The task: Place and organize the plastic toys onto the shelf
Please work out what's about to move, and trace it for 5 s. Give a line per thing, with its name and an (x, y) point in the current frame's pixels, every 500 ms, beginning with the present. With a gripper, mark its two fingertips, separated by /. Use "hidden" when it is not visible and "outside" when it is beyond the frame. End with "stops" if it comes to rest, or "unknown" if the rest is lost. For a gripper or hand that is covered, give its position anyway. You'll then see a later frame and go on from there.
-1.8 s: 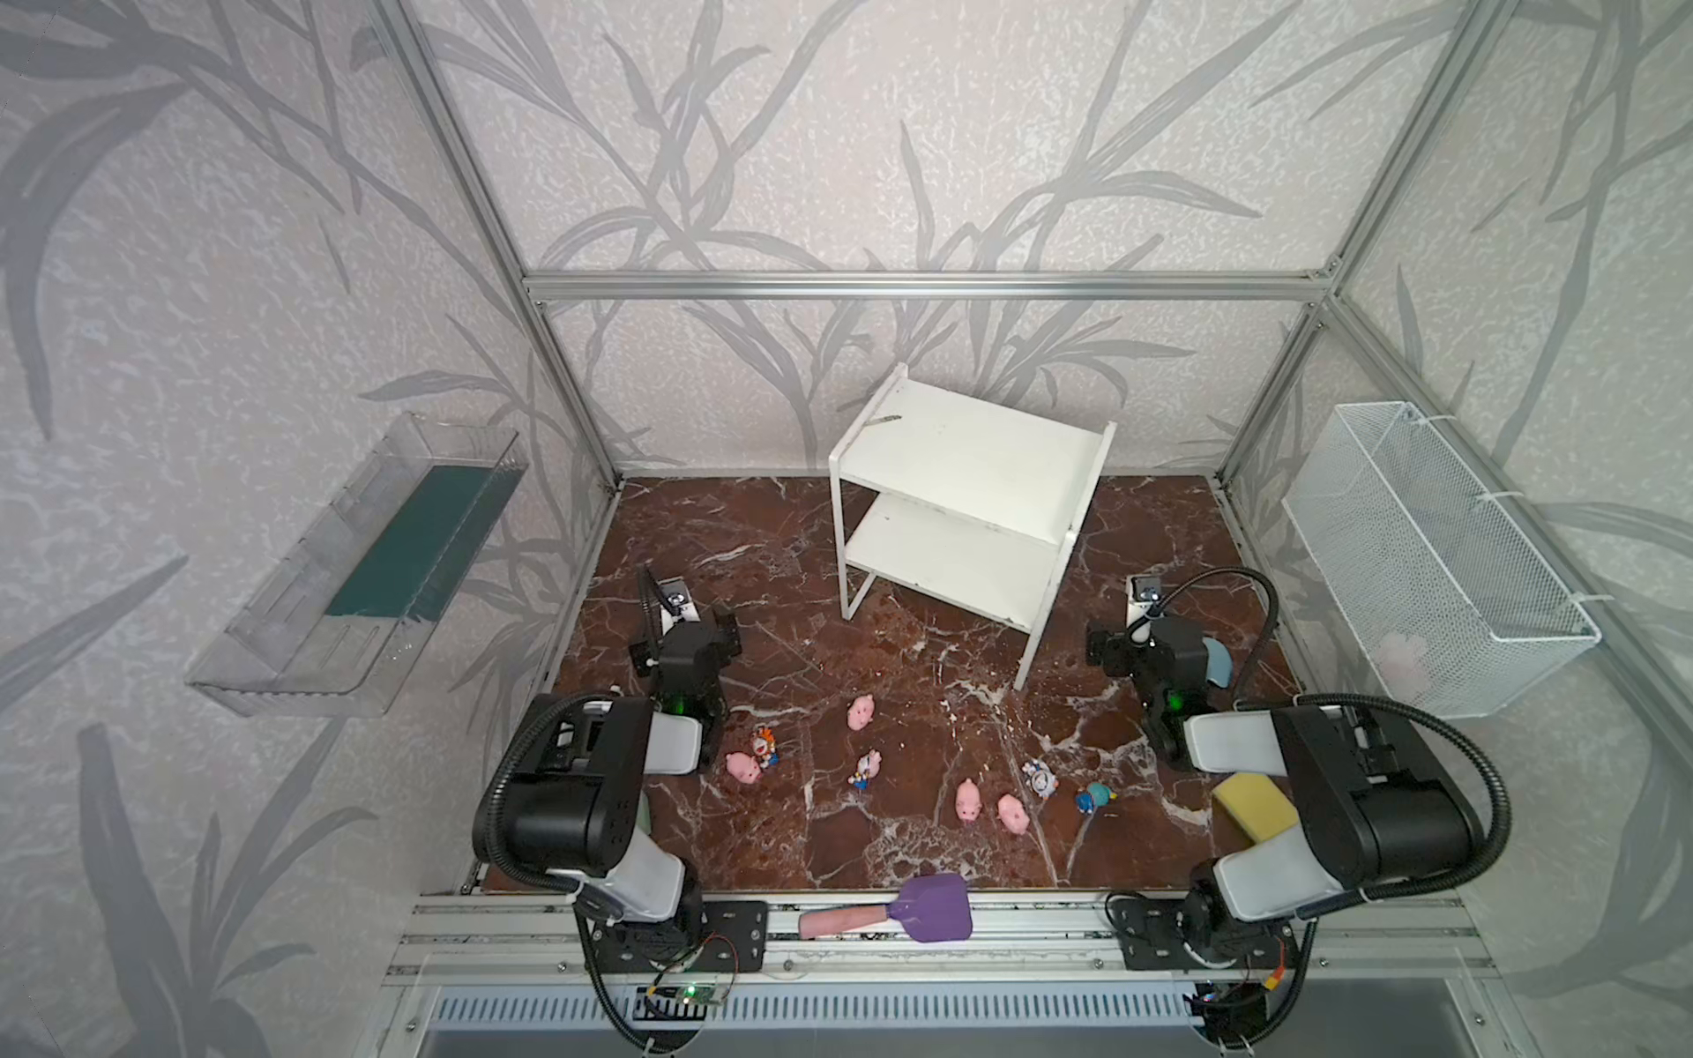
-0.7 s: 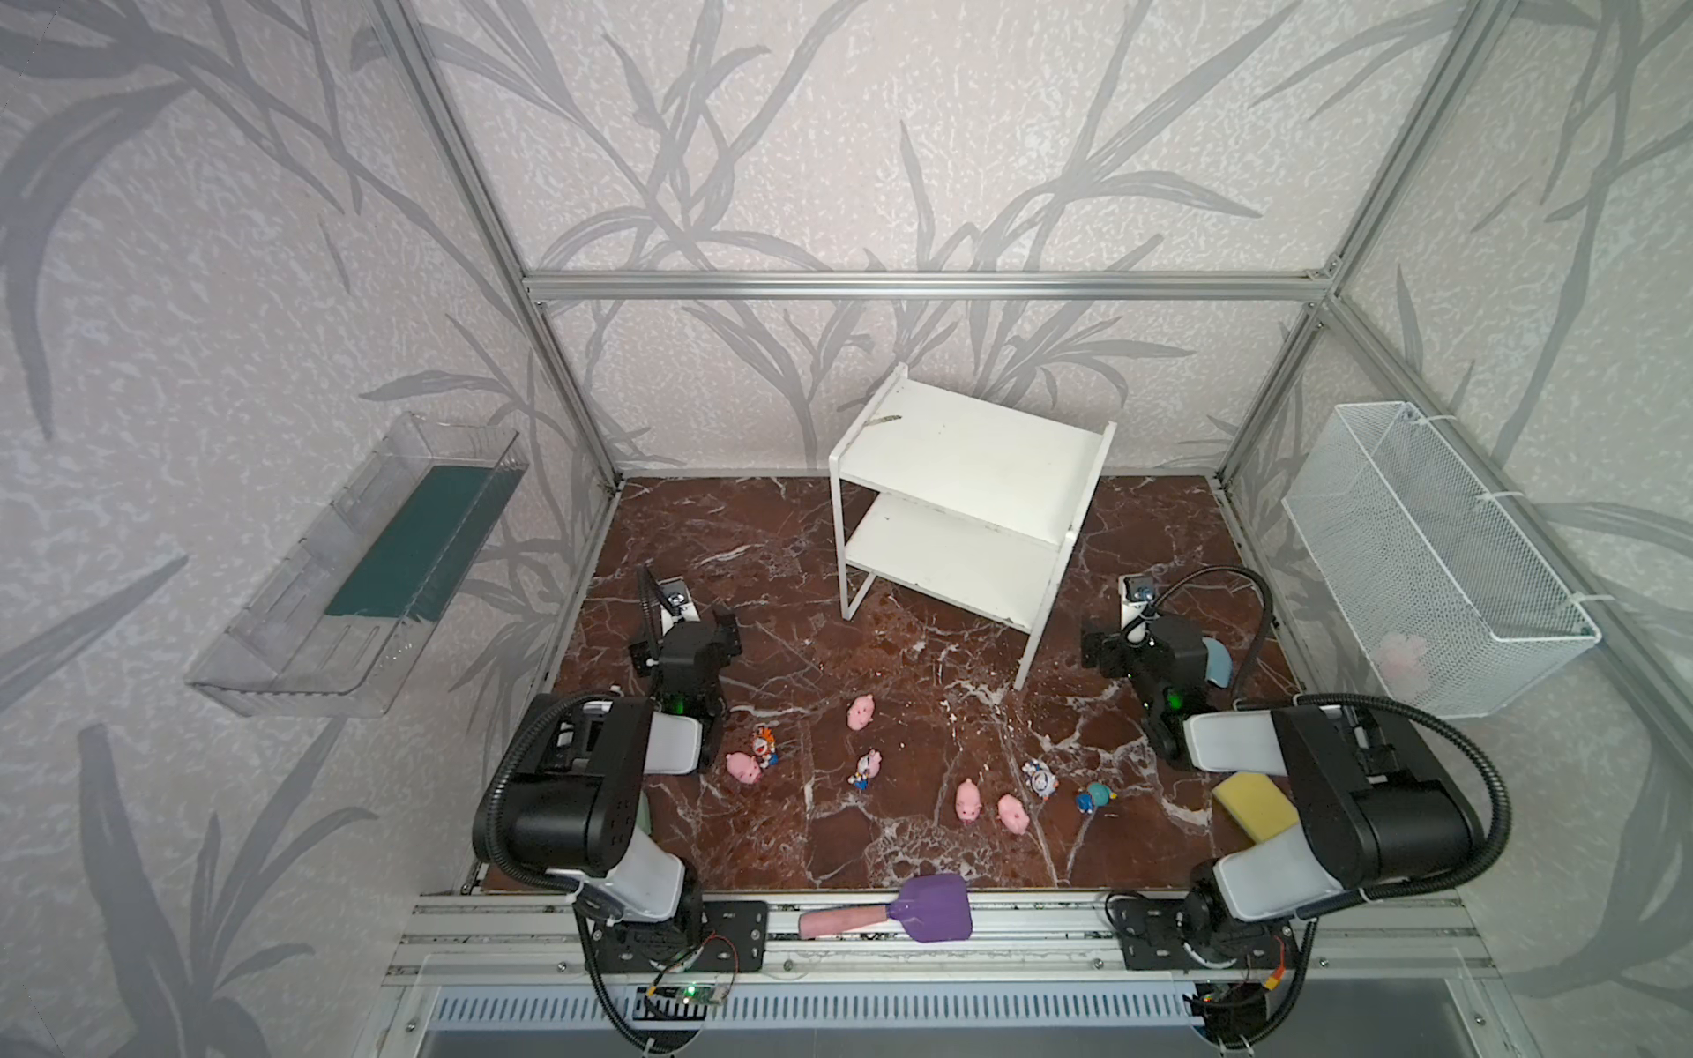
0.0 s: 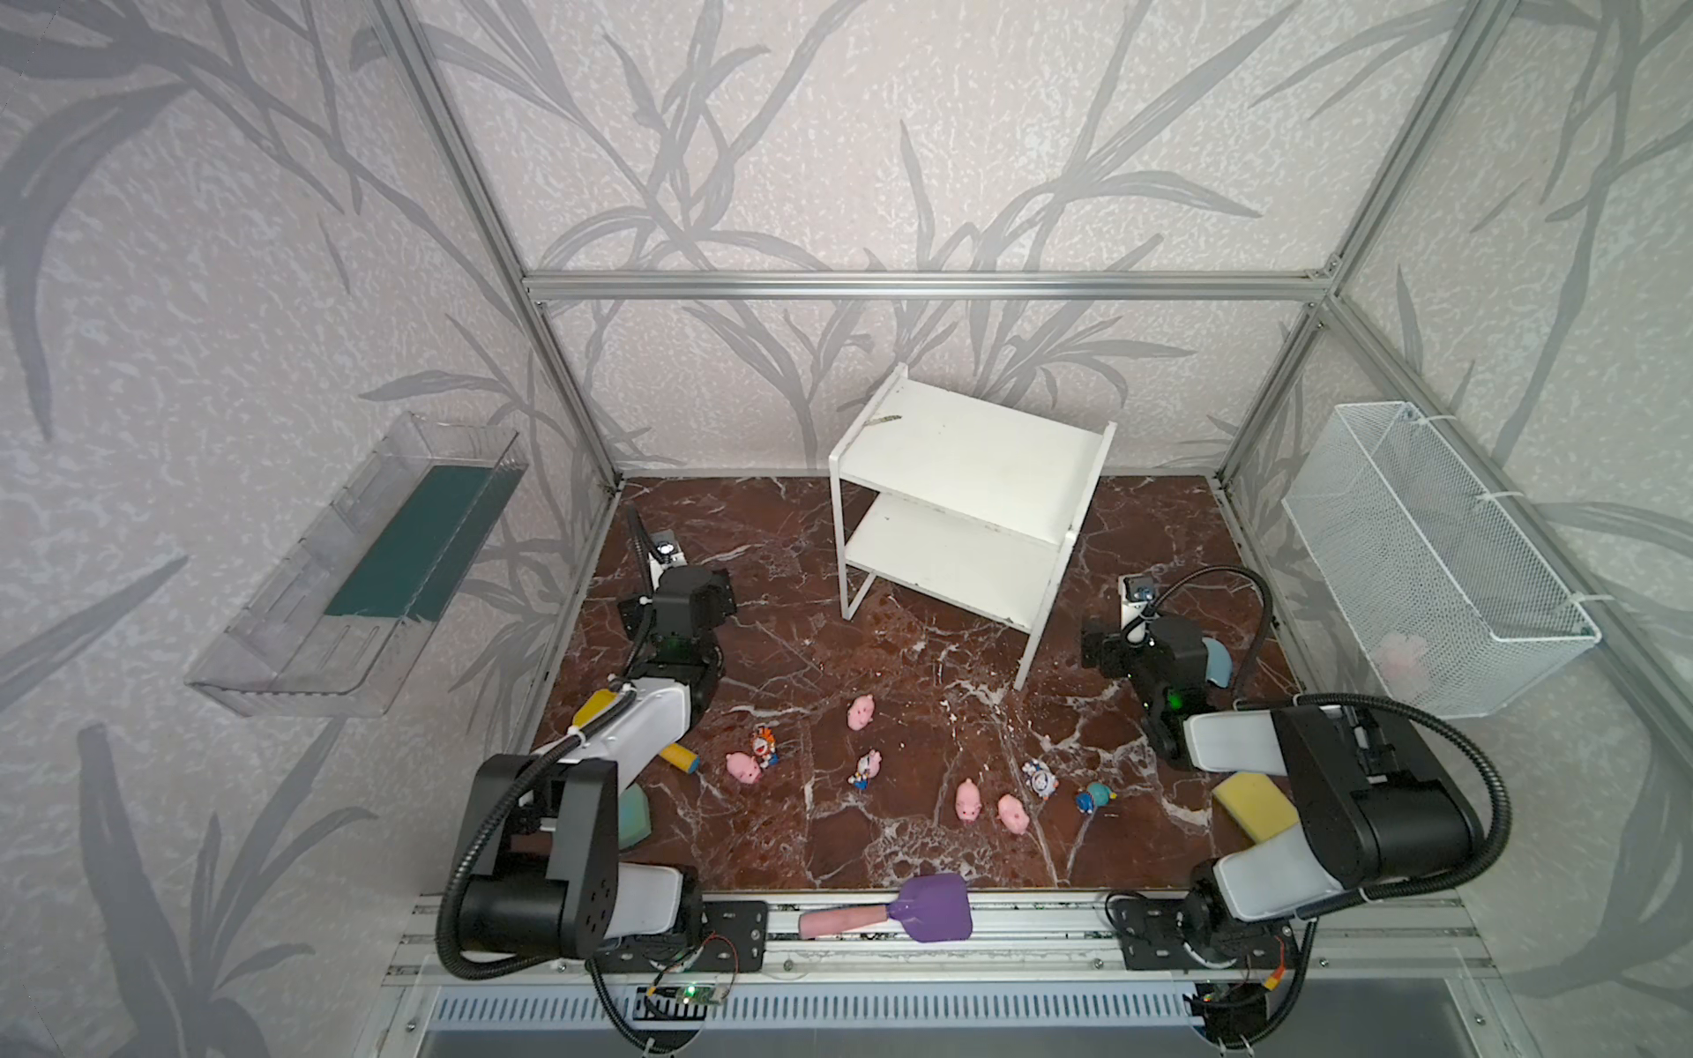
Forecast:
left gripper: (630, 603)/(727, 579) (677, 582)/(735, 585) (750, 641)/(771, 677) (782, 668)/(791, 712) (799, 682)/(804, 728) (797, 682)/(802, 732) stops
right gripper: (1087, 635)/(1161, 630) (1087, 635)/(1161, 630) (1098, 628)/(1168, 623) (1086, 702)/(1127, 671) (1048, 784)/(1058, 725) (931, 814)/(928, 756) (865, 811)/(864, 755) (856, 797)/(856, 745) (859, 789)/(857, 741) (862, 793)/(853, 750) (864, 800)/(848, 760)

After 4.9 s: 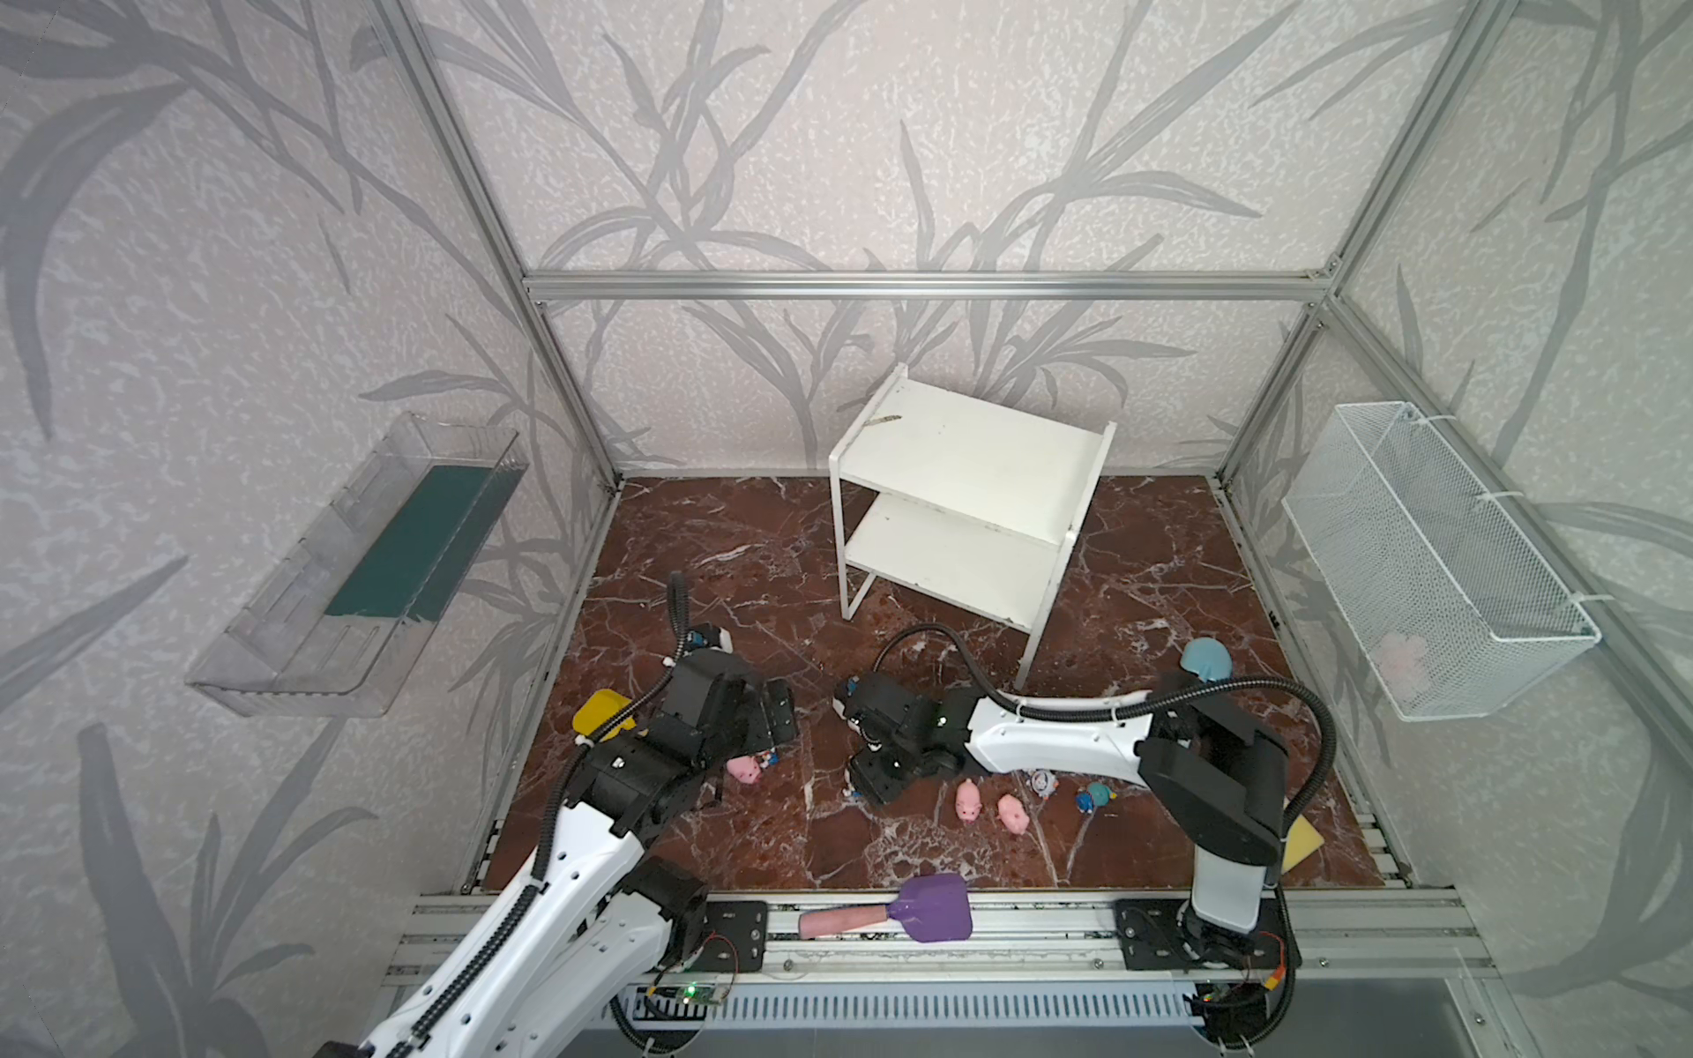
pink-hooded figurine: (860, 778) hidden hidden hidden (839, 767) (857, 763) (886, 743) (902, 721) (904, 710) (913, 673) (921, 637)
left gripper: (786, 682)/(794, 738) (786, 682)/(794, 738) (786, 682)/(794, 738) (787, 682)/(794, 738) (788, 682)/(794, 738) (810, 692)/(810, 741) (855, 708)/(842, 747) (895, 715)/(880, 744) (912, 715)/(907, 725) (922, 678)/(917, 689) (932, 642)/(926, 653)
right gripper: (865, 799)/(849, 759) (859, 804)/(843, 765) (853, 808)/(837, 771) (848, 807)/(835, 775) (844, 804)/(833, 778) (859, 785)/(857, 772) (884, 767)/(891, 756) (897, 747)/(907, 734) (902, 750)/(919, 730) (927, 758)/(951, 727) (952, 766)/(983, 725)

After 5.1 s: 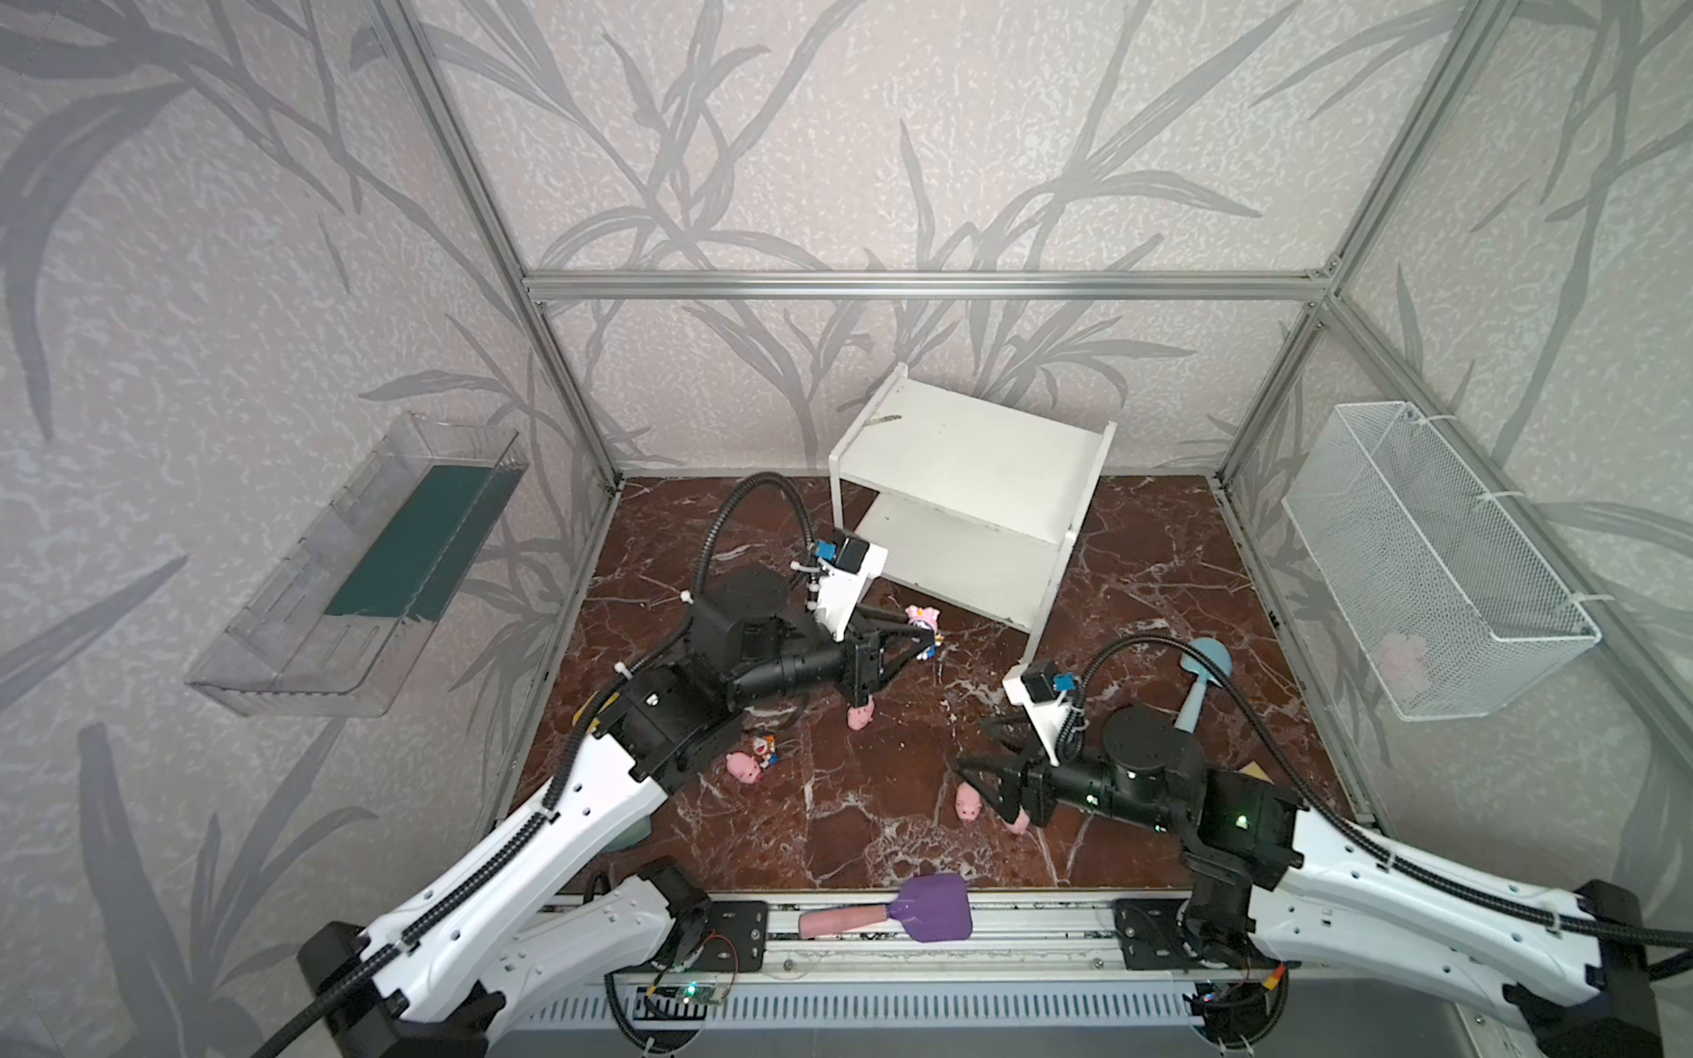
pink-hooded figurine: (923, 630) (977, 570) (1032, 510) (1040, 508) stops
left gripper: (934, 635)/(928, 645) (989, 577)/(983, 587) (1045, 518)/(1037, 529) (1052, 515)/(1044, 526) (1060, 512)/(1052, 523) (1055, 504)/(1055, 521) (1034, 493)/(1051, 521) (968, 553)/(1002, 573) (897, 652)/(941, 655) (881, 688)/(915, 682) (881, 688)/(915, 682)
right gripper: (958, 767)/(989, 725) (1040, 762)/(1086, 715) (1122, 756)/(1182, 706) (1127, 756)/(1187, 703) (1132, 756)/(1191, 700) (1127, 759)/(1187, 703) (1106, 767)/(1166, 718) (1062, 790)/(1107, 751) (1033, 799)/(1058, 765) (1019, 777)/(1038, 751) (968, 771)/(987, 749)

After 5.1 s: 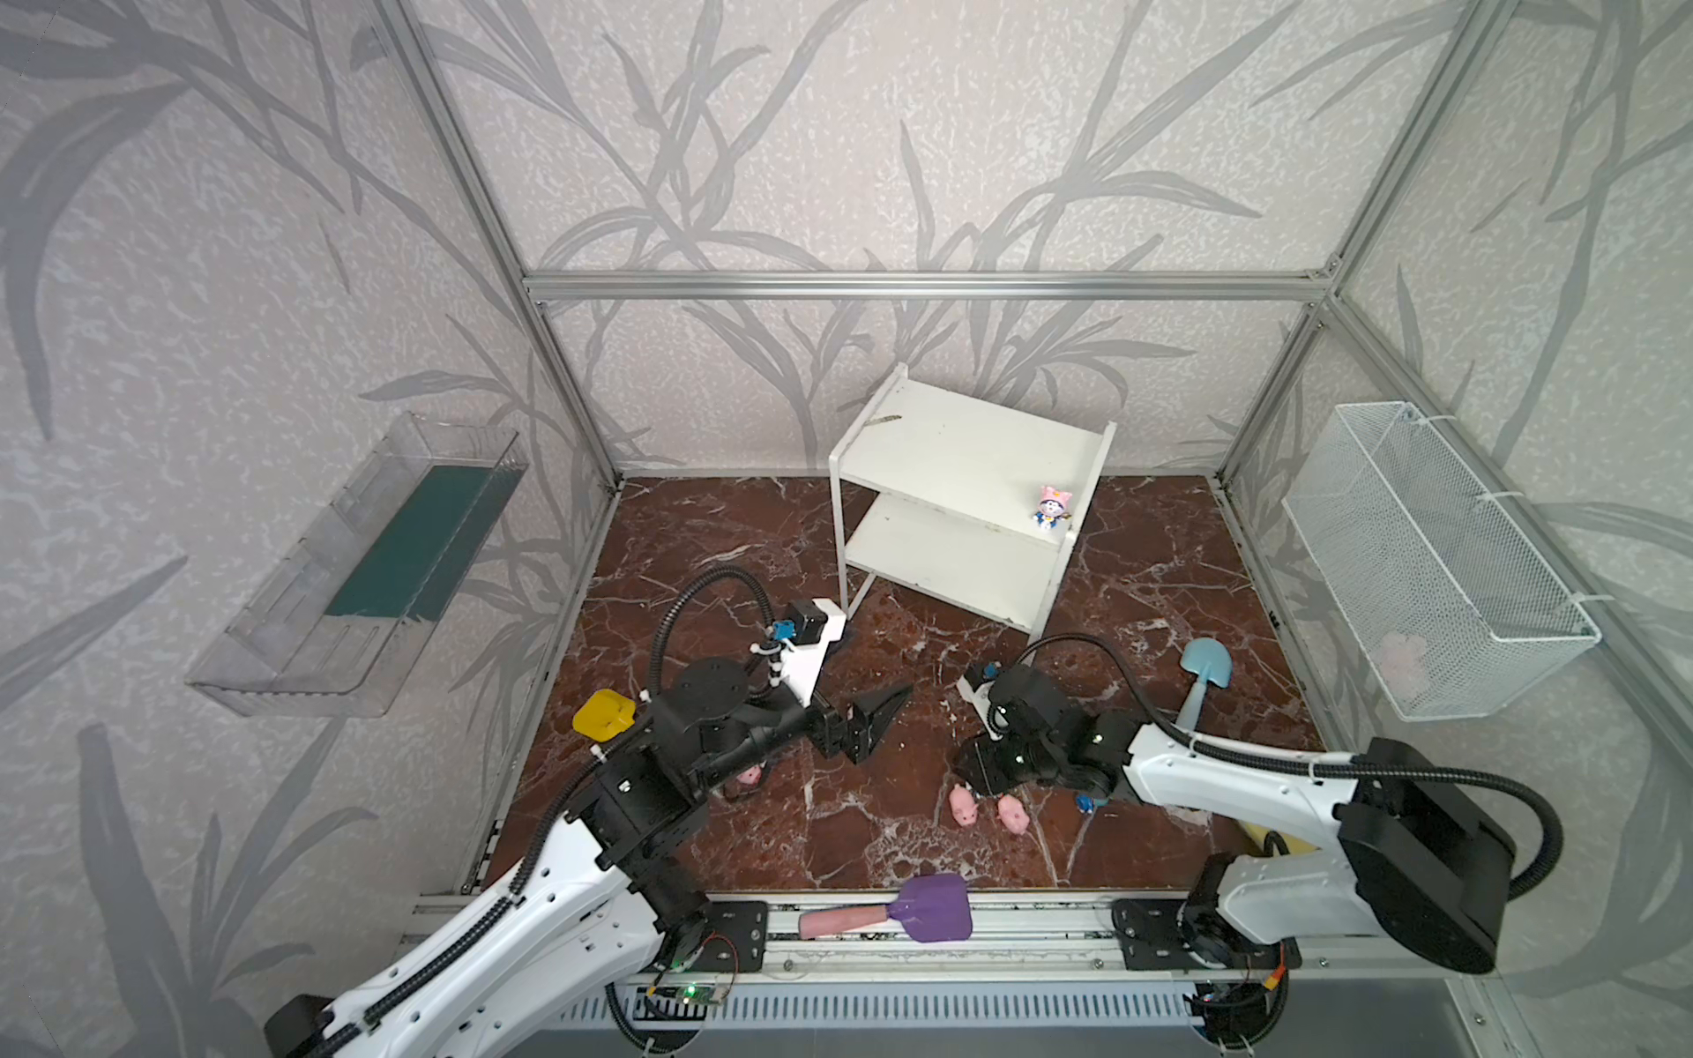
white and purple figurine: hidden hidden hidden hidden (984, 759) (979, 761) (966, 758) (952, 746) hidden hidden hidden
right gripper: (955, 770)/(973, 749) (962, 786)/(985, 760) (963, 788)/(982, 762) (967, 781)/(984, 753) (975, 778)/(991, 747) (971, 774)/(989, 744) (956, 771)/(977, 743) (936, 769)/(959, 740) (932, 764)/(953, 736) stops

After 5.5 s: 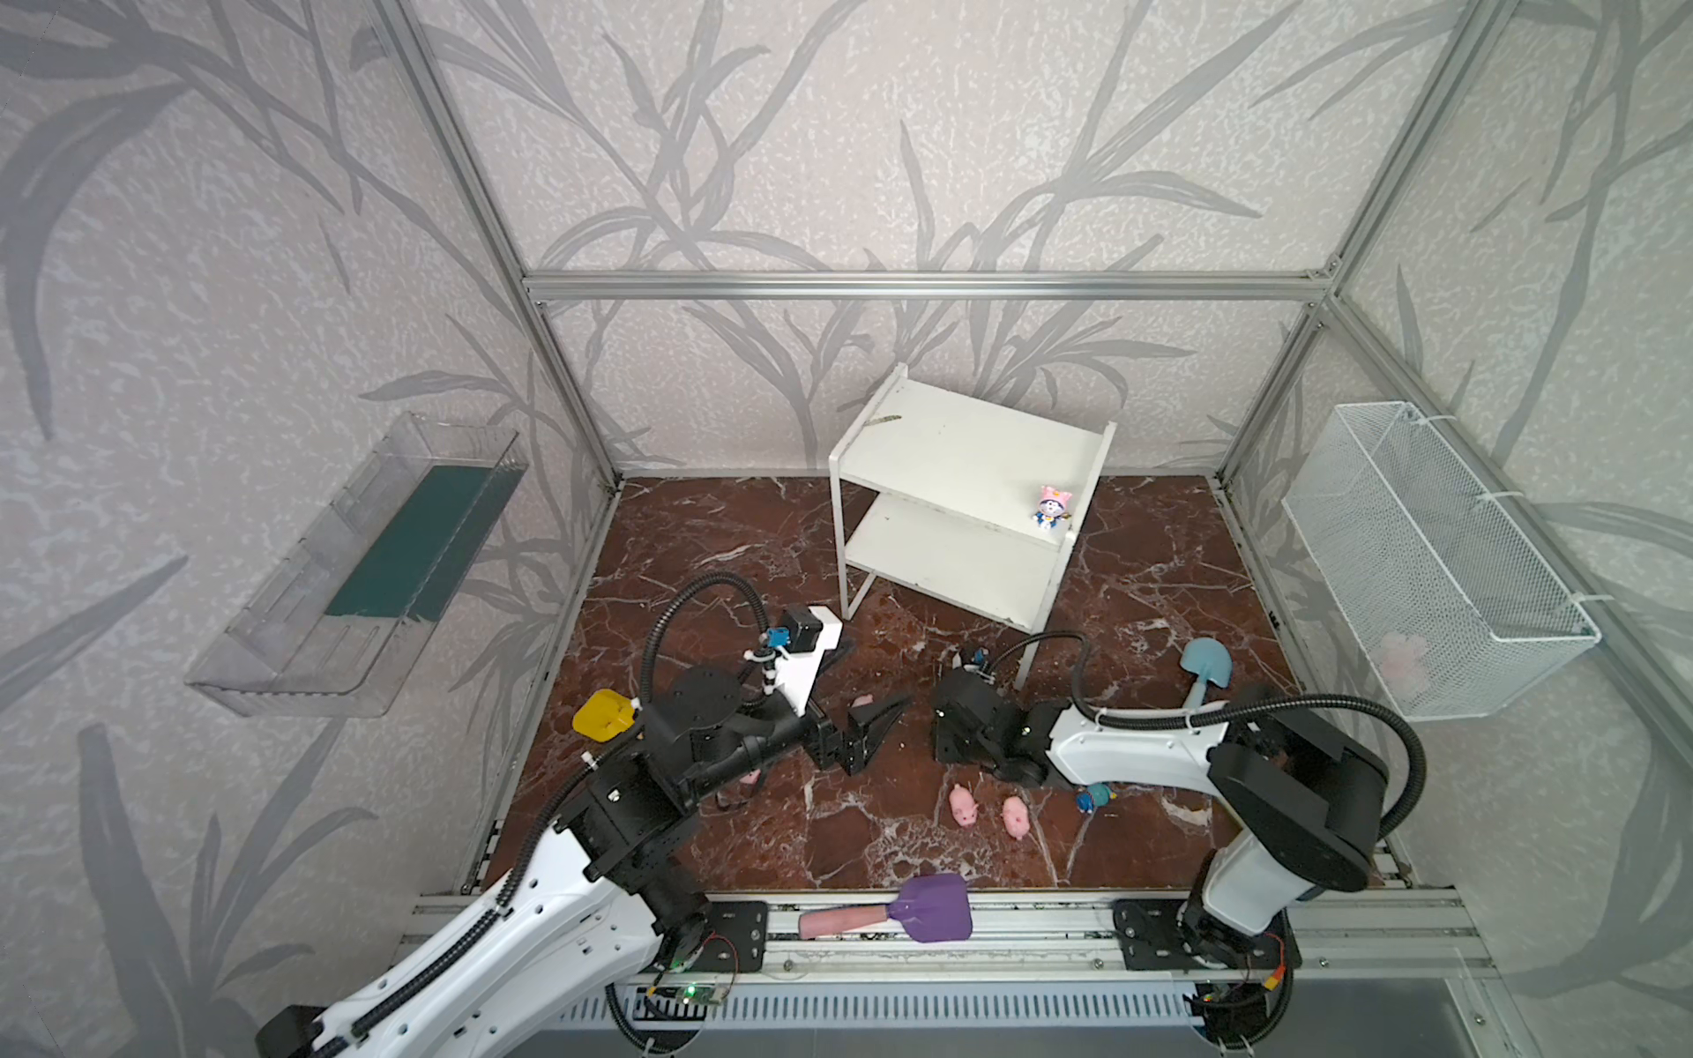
left gripper: (878, 696)/(910, 698) (877, 696)/(909, 698) (876, 696)/(907, 698) (876, 696)/(907, 698) (889, 726)/(916, 731) (918, 734)/(939, 749) (939, 733)/(956, 750) (950, 735)/(960, 751) (954, 733)/(962, 749) (963, 730)/(963, 743) (971, 727)/(963, 741)

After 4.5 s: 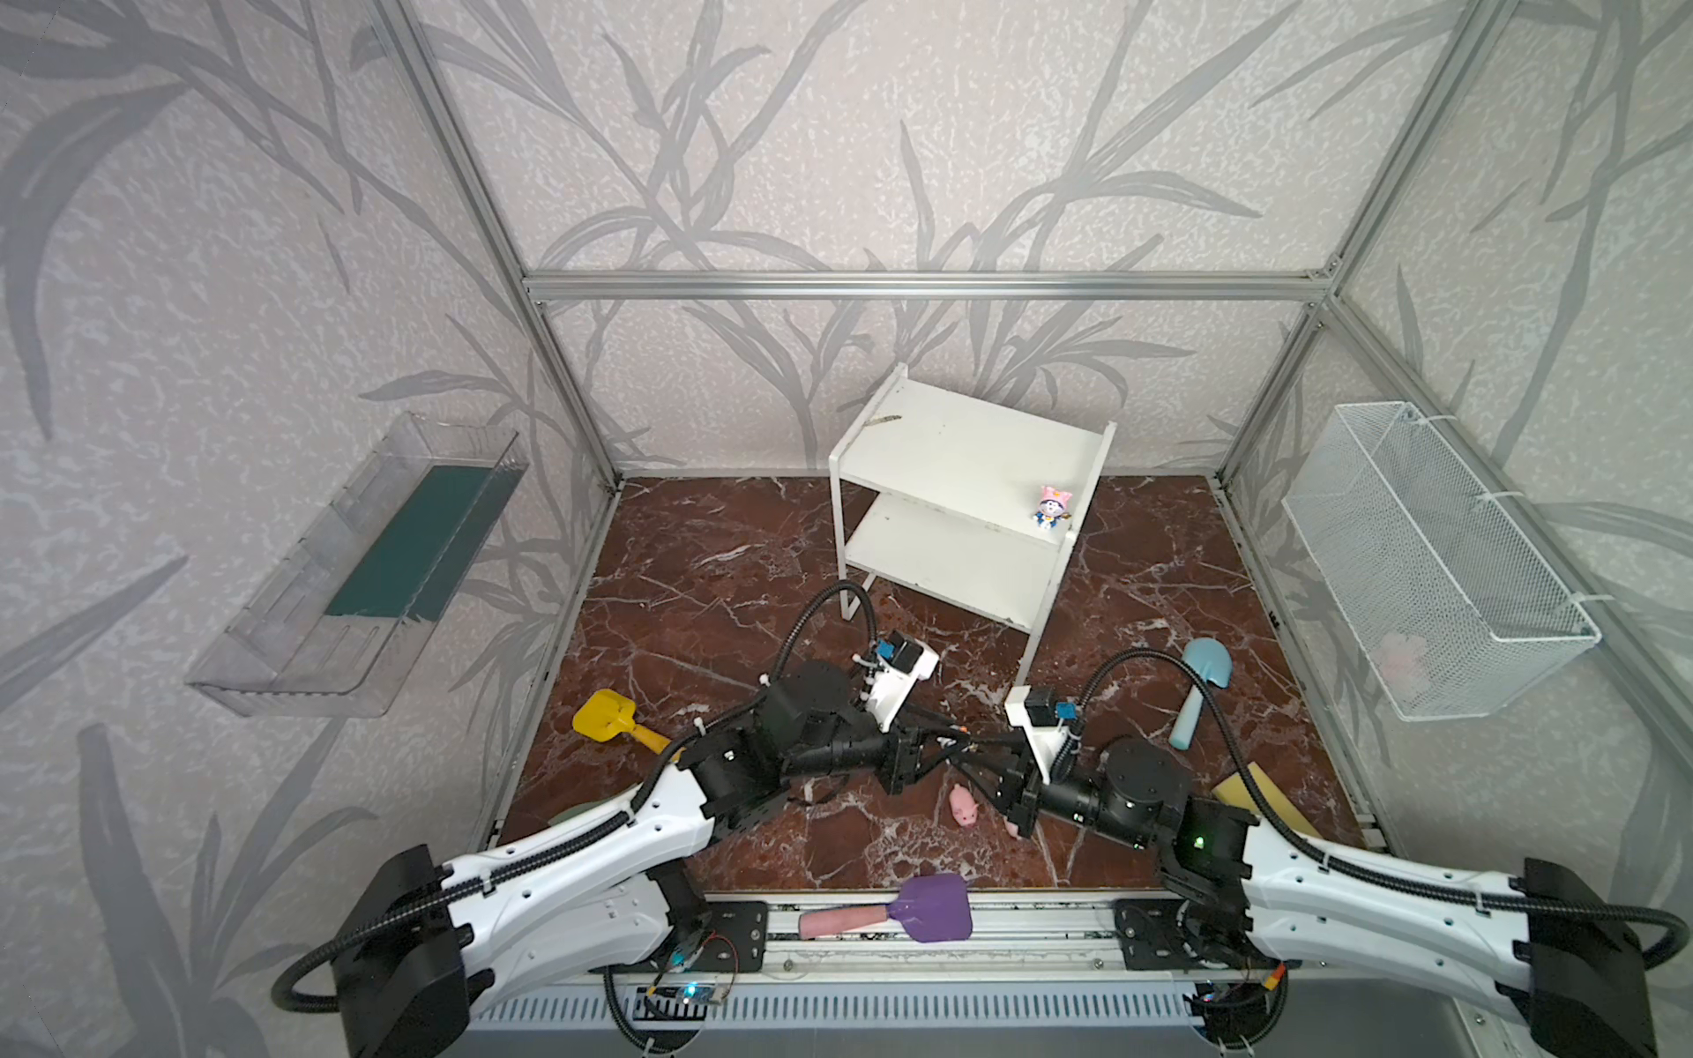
white and purple figurine: (958, 743) (958, 741) (956, 739) (955, 738) (958, 735) (945, 711) (953, 588) (991, 506) (1006, 498) stops
left gripper: (963, 730)/(963, 743) (971, 727)/(963, 741) (971, 729)/(965, 743) (971, 730)/(966, 743) (971, 733)/(966, 743) (959, 708)/(952, 719) (971, 585)/(968, 596) (1010, 506)/(1007, 516) (1021, 500)/(1018, 511) stops
right gripper: (952, 762)/(960, 754) (950, 762)/(960, 754) (948, 762)/(962, 748) (947, 764)/(969, 742) (947, 764)/(973, 738) (953, 772)/(980, 738) (997, 785)/(1030, 738) (1016, 790)/(1057, 740) (1042, 772)/(1101, 728) (1054, 766)/(1113, 717) (1062, 765)/(1115, 708)

